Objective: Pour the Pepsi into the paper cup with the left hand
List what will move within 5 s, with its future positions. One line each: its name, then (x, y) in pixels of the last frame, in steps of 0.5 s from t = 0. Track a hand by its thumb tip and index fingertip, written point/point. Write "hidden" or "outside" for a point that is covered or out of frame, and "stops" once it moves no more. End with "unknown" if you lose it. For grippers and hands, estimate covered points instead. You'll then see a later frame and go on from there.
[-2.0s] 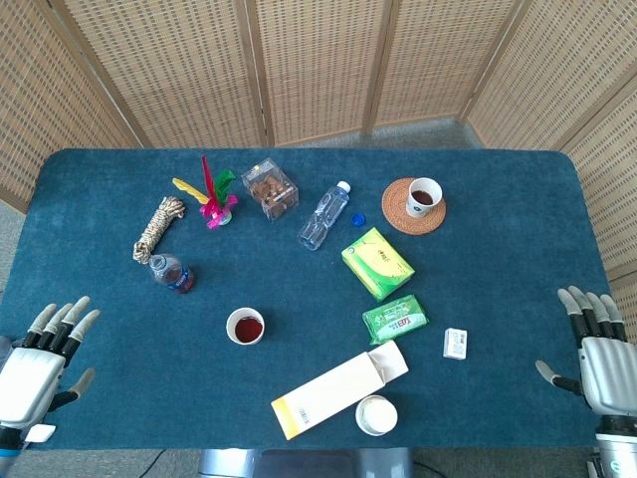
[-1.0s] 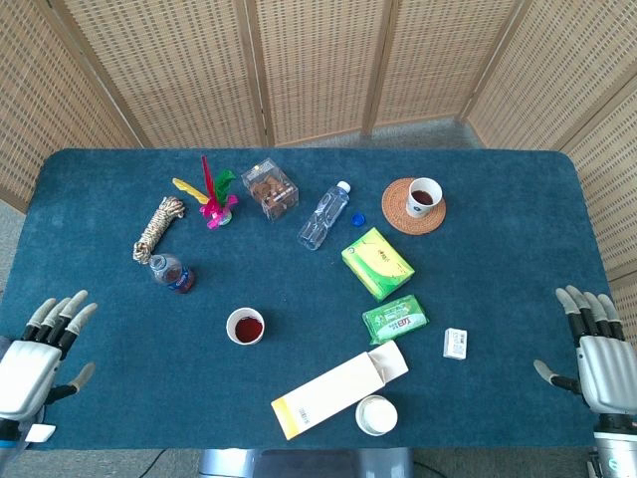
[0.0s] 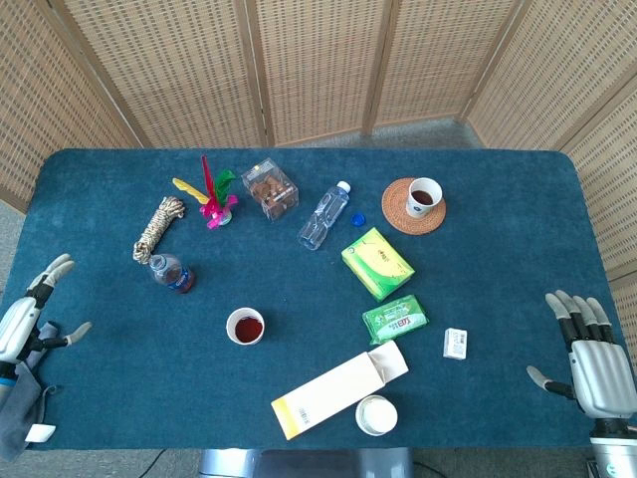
left robot hand: (90, 324)/(74, 263) (112, 308)/(99, 249) (135, 302)/(125, 244) (154, 299)/(147, 242) (166, 295)/(159, 240) (174, 293)/(167, 239) (179, 290)/(171, 237) (181, 285)/(178, 244) (172, 285)/(175, 250) (167, 291)/(179, 256) (177, 292)/(198, 258)

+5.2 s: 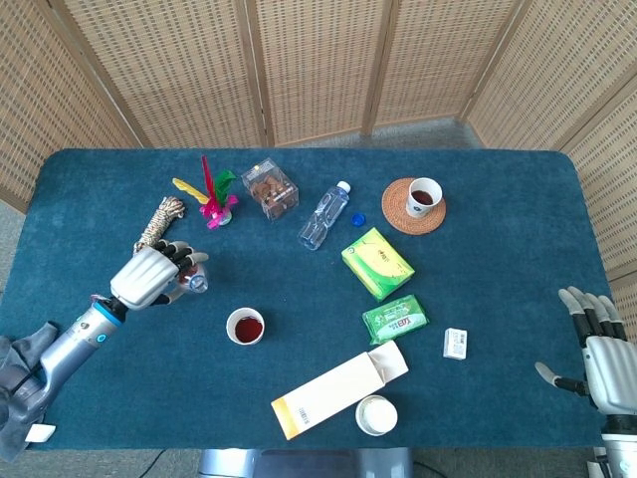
Pepsi bottle with blue label: (189, 276) (199, 278) (205, 284) (212, 286) (219, 283) (222, 281) (224, 282) (223, 281) (226, 282) (225, 280) (222, 279)
left robot hand: (183, 290)/(207, 257) (193, 289)/(221, 260) (200, 294)/(227, 271) (208, 296)/(236, 276) (217, 296)/(246, 278) (221, 295)/(249, 280) (224, 296)/(251, 282) (225, 296)/(250, 284) (228, 297)/(253, 286) (227, 295)/(252, 284) (223, 294)/(250, 282)
right robot hand: (536, 363)/(560, 291) (539, 362)/(564, 290) (543, 361)/(569, 288) (545, 361)/(572, 288) (547, 361)/(576, 287) stops

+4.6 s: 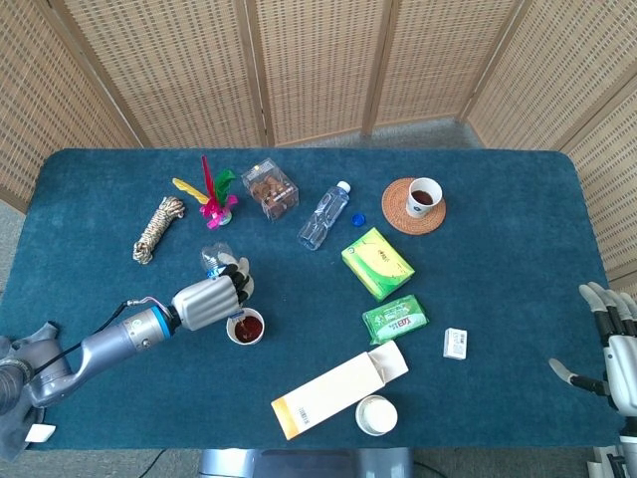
Pepsi bottle with blue label: (224, 279) (221, 279) (218, 280) (212, 280) (196, 273) (185, 266) (187, 268) (189, 272) (188, 276) stops
left robot hand: (226, 294)/(252, 283) (223, 294)/(249, 282) (218, 294)/(245, 279) (207, 292)/(234, 269) (193, 287)/(211, 254) (190, 282)/(193, 246) (191, 281)/(193, 247) (192, 285)/(193, 252) (189, 289)/(182, 247) (180, 294)/(169, 244) (153, 305)/(145, 253)
right robot hand: (550, 360)/(580, 286) (550, 360)/(579, 286) (549, 361)/(578, 287) (546, 362)/(574, 288) (541, 363)/(567, 290) (536, 364)/(559, 292) (535, 365)/(557, 292) (534, 365)/(555, 293) stops

